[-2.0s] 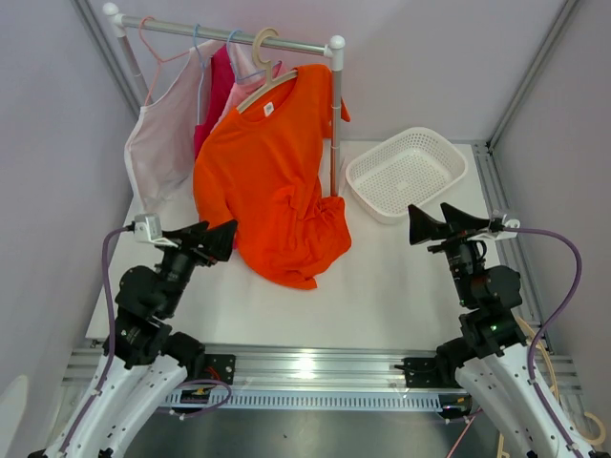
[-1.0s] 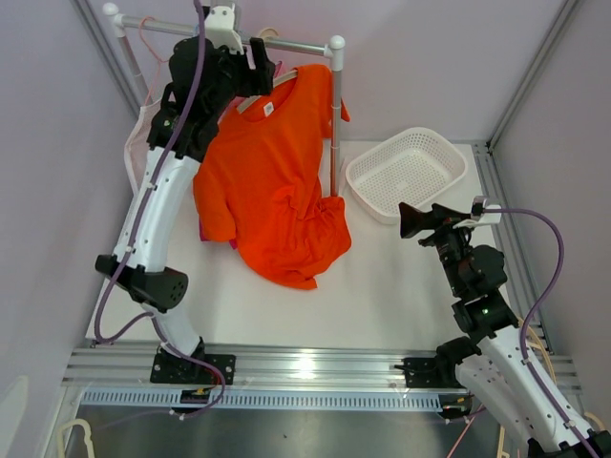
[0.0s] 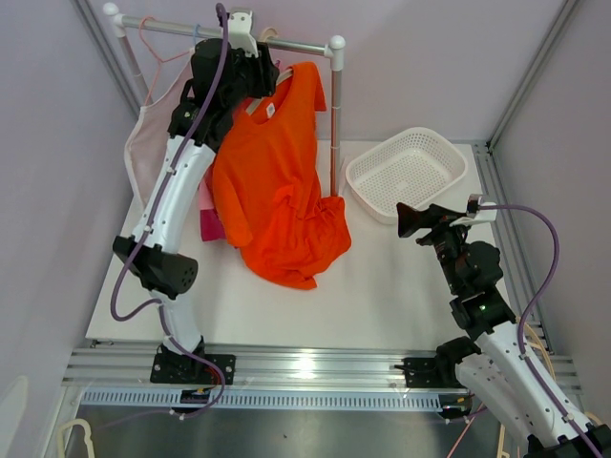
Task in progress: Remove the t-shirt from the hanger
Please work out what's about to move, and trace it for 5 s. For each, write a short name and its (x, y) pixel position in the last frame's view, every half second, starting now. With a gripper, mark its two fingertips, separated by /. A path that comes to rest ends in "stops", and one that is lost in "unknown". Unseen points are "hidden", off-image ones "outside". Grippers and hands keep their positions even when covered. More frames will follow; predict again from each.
orange t-shirt: (280, 184) (283, 183) (270, 185) (275, 220) (278, 225) (284, 246) (289, 247) (292, 248) (301, 236) (331, 186) (403, 132)
beige plastic hanger: (269, 88) (271, 86) (239, 78) hidden hidden (245, 163) (198, 240) (177, 264) (205, 205) (249, 153) (257, 122)
robot's left gripper: (262, 69)/(278, 71) (274, 71)/(274, 71) (230, 61)/(230, 61) (223, 103)/(223, 103) (224, 113)/(224, 113) (238, 106)/(238, 106) (213, 186)/(213, 186) (169, 215)/(169, 215) (214, 142)/(214, 142) (257, 106)/(257, 106) (257, 72)/(257, 72)
robot's right gripper: (400, 202)/(431, 204) (400, 202)/(431, 204) (377, 201)/(407, 196) (278, 259)/(296, 227) (253, 246)/(254, 245) (257, 334)/(257, 334) (287, 233)/(287, 233) (297, 231)/(297, 231) (315, 244)/(315, 244) (359, 93)/(359, 93) outside

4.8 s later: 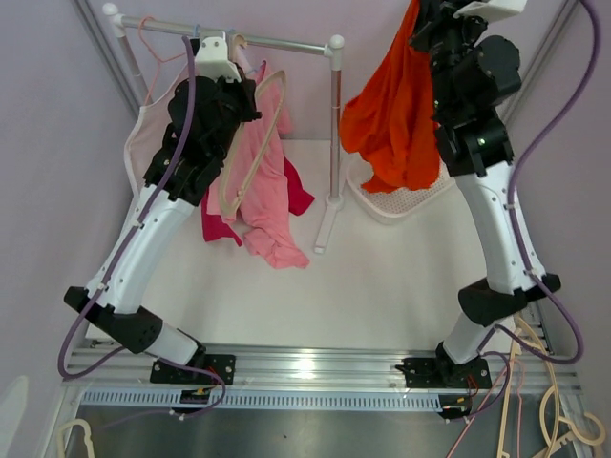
orange t-shirt: (401, 113) (407, 162) (415, 178) stops
beige plastic hanger: (252, 129) (265, 112) (273, 108) (303, 113) (320, 113) (324, 113) (322, 113) (318, 113) (317, 110) (313, 113) (317, 106)
light pink t-shirt: (253, 164) (253, 164) (253, 164) (253, 164) (253, 164) (253, 164) (253, 164) (254, 164) (255, 158) (248, 157) (250, 190)
blue wire hanger: (241, 86) (241, 86) (241, 86) (241, 86) (241, 86) (241, 86) (241, 86) (241, 86) (242, 76) (210, 81) hidden
robot's left gripper: (252, 81)/(252, 81) (271, 66)/(271, 66) (279, 67)/(279, 67) (307, 72)/(308, 72) (293, 71)/(330, 78) (201, 53)/(240, 52) (222, 78)/(252, 75) (228, 75)/(242, 73) (235, 65)/(235, 65) (198, 64)/(198, 64) (206, 116)/(206, 116)
robot's right gripper: outside (406, 100)/(406, 100) (424, 120)/(456, 136) (426, 106)/(459, 123) (424, 110)/(457, 126) (421, 116)/(455, 131) (426, 117)/(460, 133) (424, 124)/(458, 139) (421, 126)/(455, 140) (331, 174)/(362, 159) (247, 248)/(267, 222)

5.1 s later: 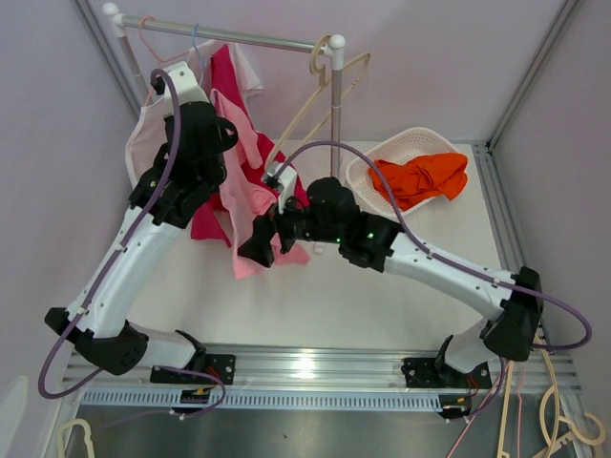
light pink t-shirt: (250, 196) (253, 227) (248, 203) (249, 202) (261, 239) (263, 246) (268, 264) (267, 264) (268, 236) (260, 234) (259, 237)
blue wire hanger: hidden (234, 162) (222, 140) (219, 132) (232, 152) (242, 155) (253, 151) (252, 139) (242, 136) (233, 156) (234, 169)
robot's left gripper: (207, 116)/(207, 116) (213, 107)/(213, 107) (222, 101)/(222, 101) (202, 92)/(202, 92) (225, 121)/(225, 121) (236, 124)/(236, 124) (250, 121)/(250, 121) (245, 114)/(245, 114) (237, 112)/(237, 112) (229, 122)/(229, 122) (228, 135)/(228, 135)
robot's right gripper: (238, 251)/(257, 224) (236, 259)/(236, 259) (262, 296)/(262, 296) (242, 318)/(242, 318) (247, 330)/(247, 330) (248, 303)/(248, 303) (265, 335)/(265, 335) (268, 343)/(268, 343) (268, 387)/(277, 355) (245, 277)/(276, 247) (228, 253)/(233, 248)

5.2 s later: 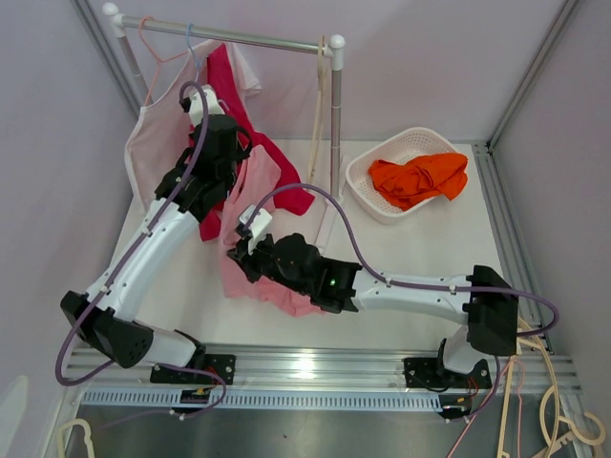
beige plastic hanger: (319, 113) (319, 113) (320, 113) (321, 113) (320, 113) (322, 113) (322, 110) (322, 107) (331, 108) (329, 106) (320, 103)
light pink t-shirt: (260, 239) (267, 245) (275, 250) (284, 256) (356, 278) (408, 155) (410, 168) (412, 188) (415, 193) stops
blue wire hanger: (235, 174) (238, 174) (219, 195) (182, 242) (204, 211) (233, 116) (244, 101) (254, 90) (272, 96) (306, 112) (318, 89)
robot's left gripper: (230, 140)/(230, 140) (252, 132)/(252, 132) (226, 145)/(226, 145) (166, 188)/(166, 188) (202, 163)/(202, 163) (230, 66)/(230, 66) (252, 52)/(252, 52) (250, 36)/(250, 36) (274, 52)/(274, 52) (305, 71)/(330, 74) (234, 83)/(274, 82)
robot's right gripper: (227, 251)/(227, 251) (258, 321)/(258, 321) (283, 251)/(283, 251) (307, 202)/(307, 202) (395, 177)/(395, 177) (425, 24)/(425, 24) (435, 60)/(435, 60) (391, 169)/(421, 177) (405, 123)/(438, 134) (401, 138)/(434, 148) (401, 136)/(433, 146)

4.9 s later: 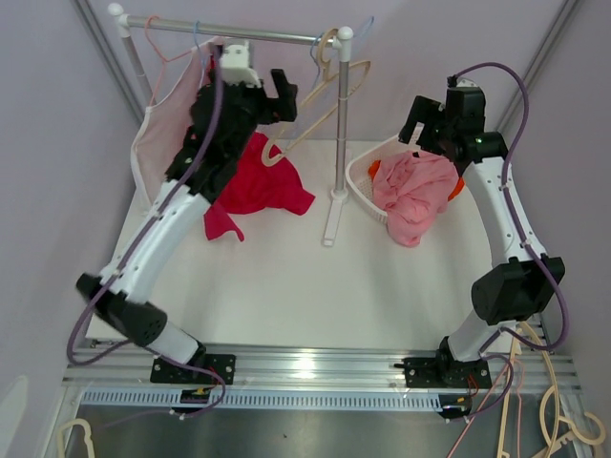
blue wire hanger: (320, 86) (307, 105) (321, 105) (315, 108) stops
crimson t-shirt: (243, 162) (243, 162) (243, 162) (245, 162) (249, 160) (243, 148) (260, 212) (262, 216) (265, 226) (273, 242) (275, 243)
blue wire hanger: (205, 84) (205, 84) (205, 84) (208, 84) (212, 84) (197, 77) (226, 160) (222, 176) (241, 188) (239, 231) (195, 251)
robot's left gripper: (254, 85)/(294, 86) (161, 70)/(202, 62) (194, 79)/(226, 72) (197, 59)/(219, 54) (210, 62)/(210, 62) (184, 49)/(184, 49) (208, 136)/(208, 136) (204, 148)/(204, 148) (216, 143)/(216, 143) (233, 192)/(233, 192) (181, 219)/(181, 219)
robot's right gripper: (402, 135)/(434, 145) (398, 137)/(430, 146) (400, 130)/(432, 139) (399, 129)/(432, 138) (398, 129)/(430, 138) (397, 131)/(431, 136) (292, 236)/(315, 209) (248, 262)/(265, 243) (266, 293)/(266, 293) (290, 262)/(290, 262) (296, 261)/(296, 261)

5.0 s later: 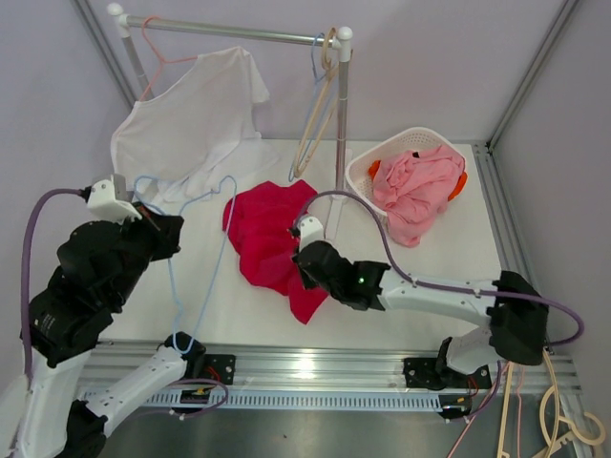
crimson t-shirt: (275, 243) (349, 219) (430, 139) (432, 95) (416, 110) (397, 172) stops
blue wire hanger: (191, 253) (235, 191) (252, 117) (256, 83) (259, 81) (268, 85) (286, 95) (294, 102) (275, 100) stops
robot's left gripper: (181, 216)/(181, 216) (237, 167)/(237, 167) (233, 70)/(233, 70) (247, 49)/(247, 49) (247, 44)/(247, 44) (258, 50)/(258, 50) (303, 66)/(308, 68) (238, 70)/(273, 72) (197, 73)/(231, 81) (162, 81)/(193, 81) (167, 69)/(194, 69)
robot's right gripper: (299, 265)/(299, 265) (384, 159)/(384, 159) outside (438, 3)/(438, 3) (415, 61)/(415, 61) (395, 168)/(421, 178) (403, 164)/(435, 178) (403, 158)/(435, 172) (399, 153)/(432, 167) (408, 138)/(441, 152) (404, 142)/(436, 154)

